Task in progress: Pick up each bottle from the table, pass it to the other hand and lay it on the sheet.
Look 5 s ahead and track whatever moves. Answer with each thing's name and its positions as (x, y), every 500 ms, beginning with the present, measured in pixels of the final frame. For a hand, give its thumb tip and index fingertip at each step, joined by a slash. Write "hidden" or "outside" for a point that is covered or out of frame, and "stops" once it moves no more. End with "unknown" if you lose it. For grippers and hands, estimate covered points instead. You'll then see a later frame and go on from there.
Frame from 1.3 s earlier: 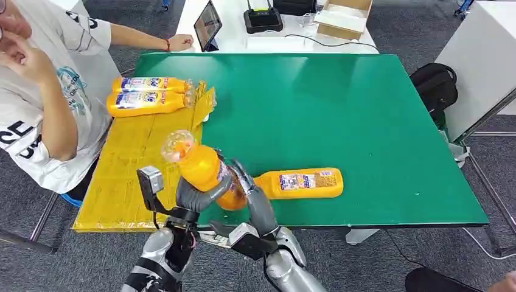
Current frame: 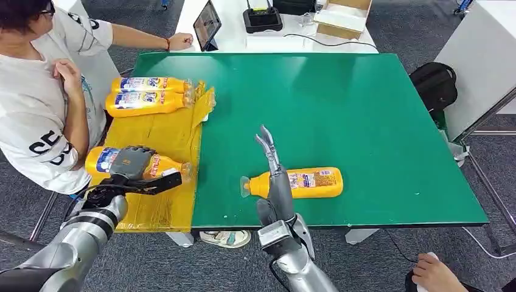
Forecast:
orange detergent bottle: (137, 165) (138, 165) (139, 165) (140, 163) (141, 156) (142, 149) (143, 141) (144, 131) (146, 121) stops
orange detergent bottle: (294, 183) (294, 183) (294, 183) (294, 183) (294, 183) (294, 183) (294, 183) (294, 181) (294, 179) (289, 176) (280, 177)
left robot hand: (150, 176)/(153, 151) (155, 175)/(152, 147) (160, 175)/(151, 144) (162, 171)/(145, 138) (151, 156)/(121, 125) (141, 140)/(97, 112) (136, 130)/(82, 103) (152, 145)/(101, 115) (169, 159)/(120, 127) (178, 161)/(133, 129) (184, 165)/(140, 133)
right robot hand: (261, 202)/(263, 127) (258, 203)/(259, 130) (254, 205)/(254, 134) (252, 206)/(252, 137) (253, 201)/(258, 136) (255, 197)/(264, 135) (261, 193)/(272, 136) (282, 193)/(290, 145) (303, 192)/(307, 153) (314, 196)/(314, 161) (306, 198)/(308, 167)
human hand (bare wrist) on the left: (56, 74)/(56, 63) (57, 75)/(59, 63) (59, 75)/(61, 63) (64, 79)/(67, 69) (80, 96)/(85, 94) (97, 114)/(103, 119) (108, 124)/(116, 135) (101, 108)/(108, 115) (93, 92)/(101, 95) (91, 94)/(100, 96) (103, 108)/(110, 113)
operator's hand with controller: (433, 257)/(419, 256) (446, 256)/(428, 251) (459, 254)/(437, 246) (469, 253)/(443, 243) outside outside outside outside outside outside outside

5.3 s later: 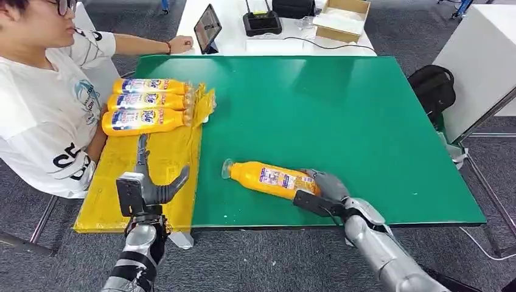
orange detergent bottle: (272, 180) (281, 158) (282, 144) (249, 165) (216, 185) (215, 184) (214, 184) (214, 184) (177, 156) (140, 140) (135, 164)
left robot hand: (187, 167)/(144, 136) (205, 176)/(174, 136) (221, 184)/(199, 138) (227, 190)/(208, 140) (233, 195)/(216, 143) (232, 192)/(218, 149) (232, 188)/(219, 155) (231, 185)/(221, 161) (195, 152)/(177, 140) (161, 143)/(126, 130) (148, 175)/(154, 146)
right robot hand: (300, 201)/(303, 170) (298, 191)/(314, 157) (291, 188)/(317, 150) (265, 207)/(283, 167) (238, 227)/(249, 185) (234, 230)/(246, 183) (231, 234)/(244, 181) (227, 237)/(241, 180) (238, 233)/(243, 174) (255, 215)/(260, 157) (251, 210)/(269, 149)
operator's hand with controller: outside outside outside outside outside outside outside outside outside (466, 264)/(449, 258) (444, 257)/(426, 251)

